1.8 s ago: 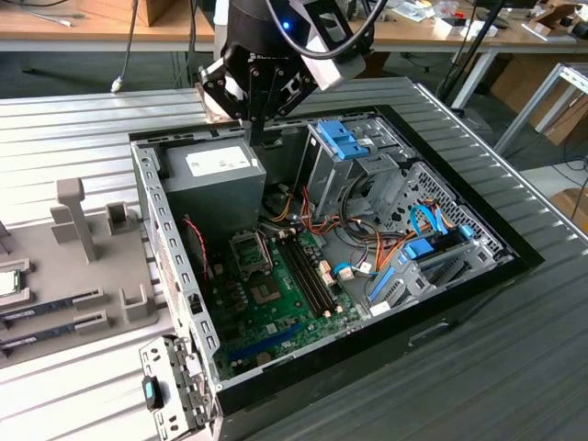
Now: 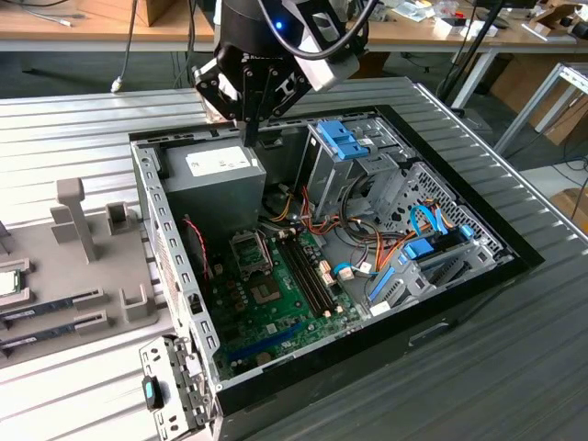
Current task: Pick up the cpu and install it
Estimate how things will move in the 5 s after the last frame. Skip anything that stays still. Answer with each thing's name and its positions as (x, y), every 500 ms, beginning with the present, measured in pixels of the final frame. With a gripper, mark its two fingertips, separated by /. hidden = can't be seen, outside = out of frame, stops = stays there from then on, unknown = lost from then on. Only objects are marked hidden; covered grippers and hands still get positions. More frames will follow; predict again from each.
gripper: (248, 140)/(248, 140) (246, 141)/(245, 141) (243, 141)/(243, 141) (242, 141)/(241, 141) (239, 141)/(239, 141) (238, 142)/(237, 142) (236, 142)/(235, 142) (234, 142)/(234, 142) (233, 142)/(232, 142) stops

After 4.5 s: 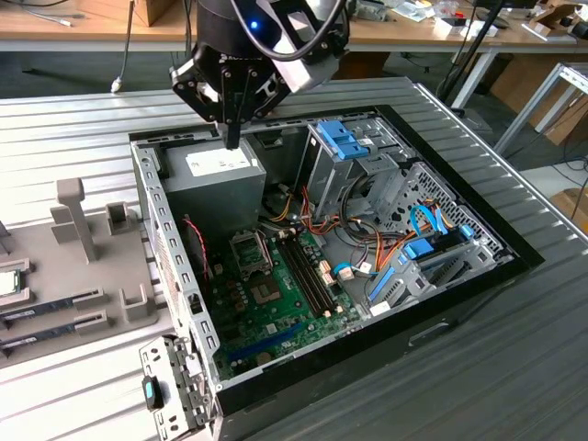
gripper: (231, 142)/(231, 142) (229, 143)/(229, 143) (227, 143)/(227, 143) (225, 143)/(225, 143) (223, 143)/(223, 143) (221, 144)/(221, 144) (218, 144)/(218, 144) (216, 144)/(215, 144) stops

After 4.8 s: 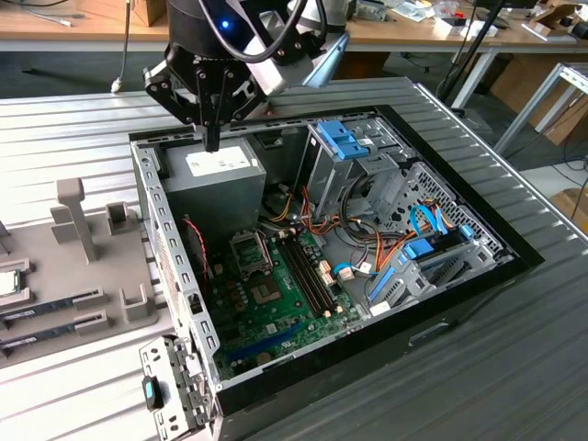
gripper: (211, 145)/(211, 145) (211, 145)/(210, 145) (209, 145)/(209, 145) (208, 145)/(207, 145) (206, 146)/(205, 146) (204, 146)/(203, 146) (200, 146)/(199, 146) (197, 147)/(197, 147) (195, 147)/(194, 147) (191, 147)/(191, 147) (188, 148)/(188, 148)

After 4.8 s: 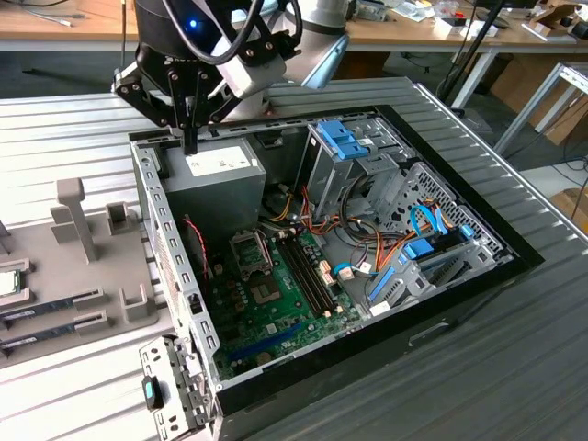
gripper: (190, 148)/(189, 148) (186, 148)/(186, 148) (184, 148)/(184, 148) (182, 149)/(181, 149) (178, 149)/(178, 149) (176, 149)/(175, 149) (173, 150)/(172, 150) (170, 150)/(169, 150) (166, 150)/(166, 151) (163, 151)/(162, 151) (159, 151)/(159, 151)

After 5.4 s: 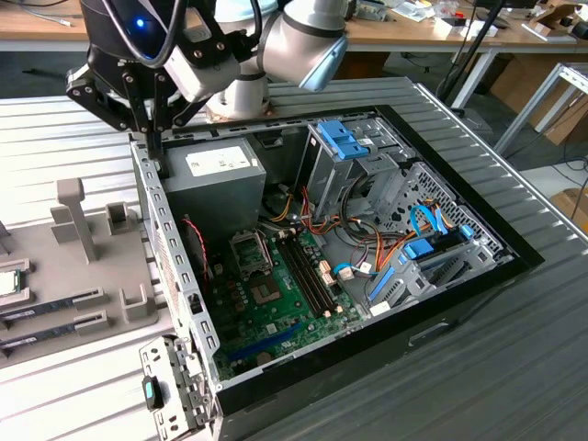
gripper: (155, 152)/(154, 152) (150, 153)/(150, 153) (145, 153)/(145, 153) (141, 154)/(140, 154) (136, 154)/(135, 154) (131, 155)/(131, 155) (127, 155)/(126, 156) (122, 156)/(121, 156) (115, 157)/(115, 157) (111, 158)/(110, 158) (107, 158)/(106, 158)

